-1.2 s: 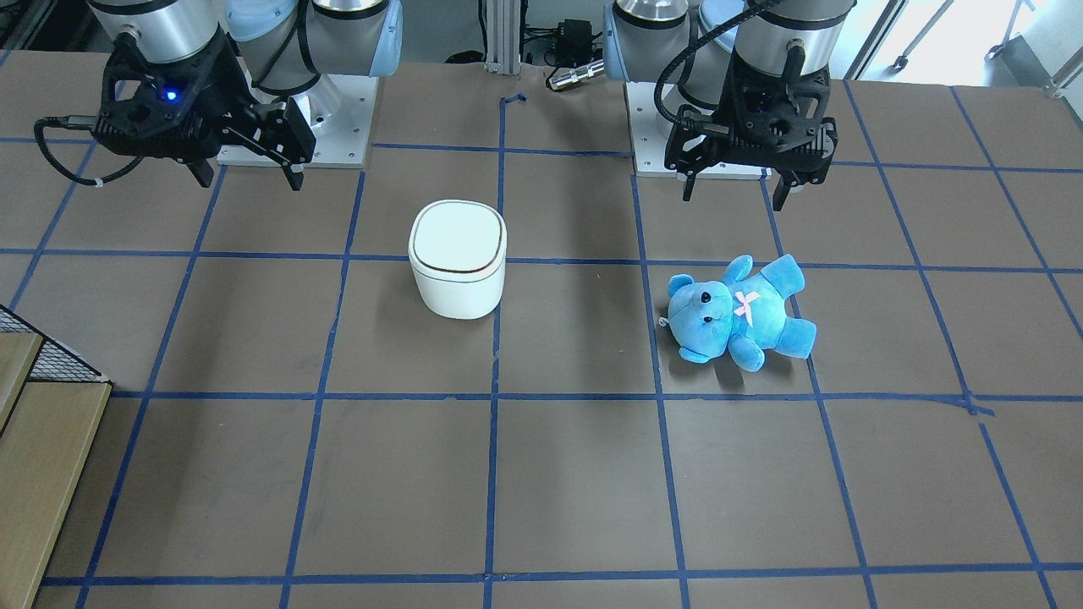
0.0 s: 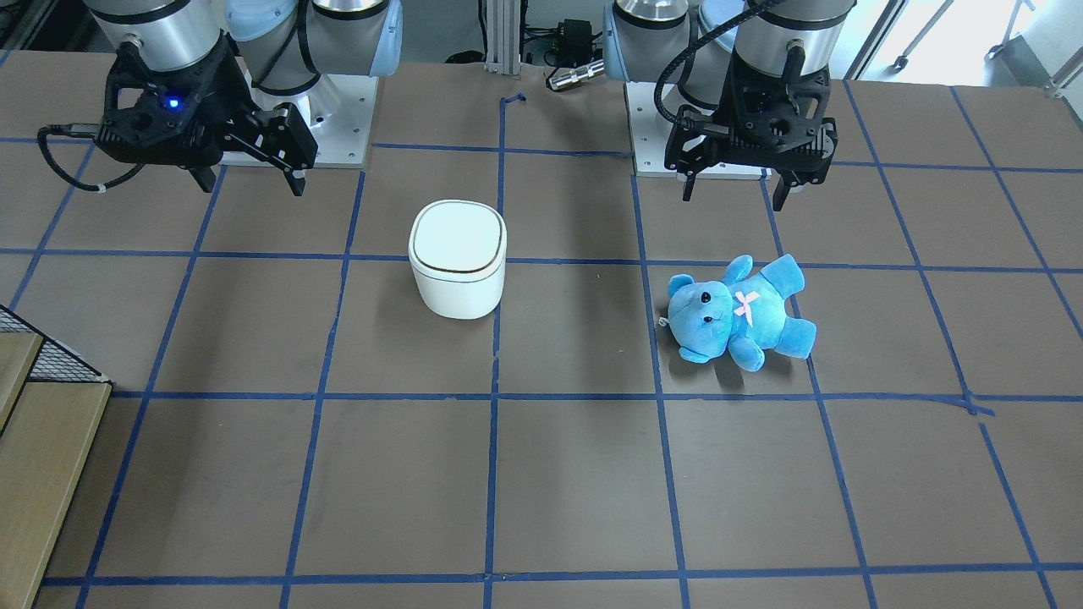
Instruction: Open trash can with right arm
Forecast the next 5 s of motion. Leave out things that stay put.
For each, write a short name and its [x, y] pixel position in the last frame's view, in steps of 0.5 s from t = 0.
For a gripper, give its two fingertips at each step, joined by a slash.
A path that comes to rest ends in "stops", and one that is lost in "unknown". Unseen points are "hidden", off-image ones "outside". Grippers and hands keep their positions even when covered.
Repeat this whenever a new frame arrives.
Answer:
robot's right gripper: [297, 183]/[214, 177] [297, 180]/[214, 174] [297, 179]/[213, 173] [296, 180]/[212, 174] [296, 180]/[212, 174] [298, 179]/[214, 174] [299, 180]/[221, 175] [303, 181]/[273, 178] [347, 183]/[346, 183] [394, 201]/[394, 201] [412, 205]/[412, 204]

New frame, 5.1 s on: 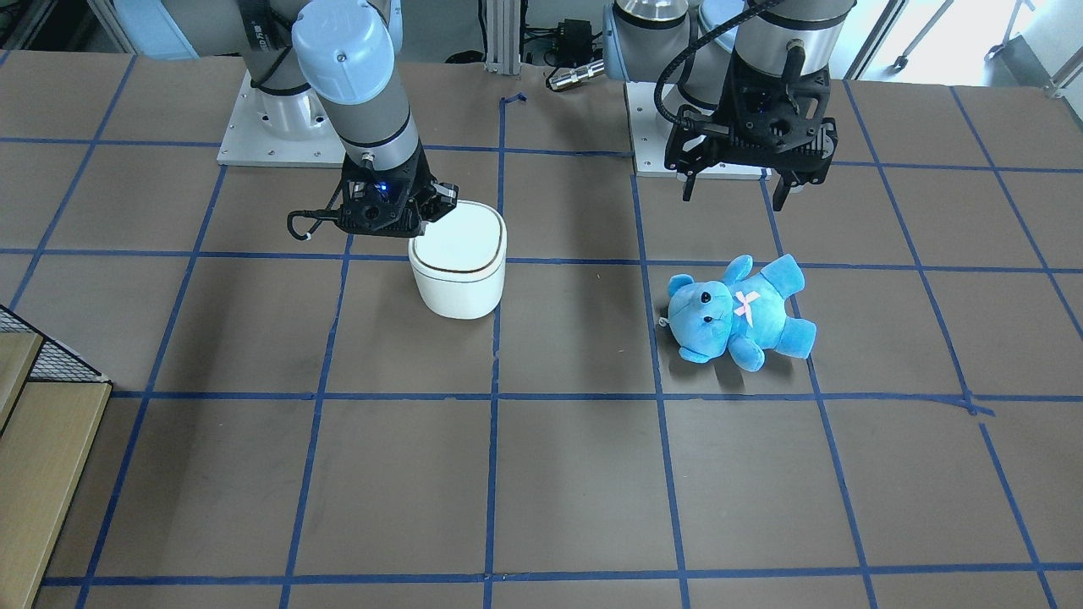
robot's right gripper: [413, 204]/[413, 204] [414, 202]/[414, 202] [414, 203]/[414, 203] [415, 204]/[414, 204] [415, 207]/[415, 207] [422, 226]/[394, 222] [396, 238]/[321, 229] [327, 229]/[246, 223] [285, 203]/[197, 195] [283, 190]/[194, 182] [293, 181]/[207, 174]

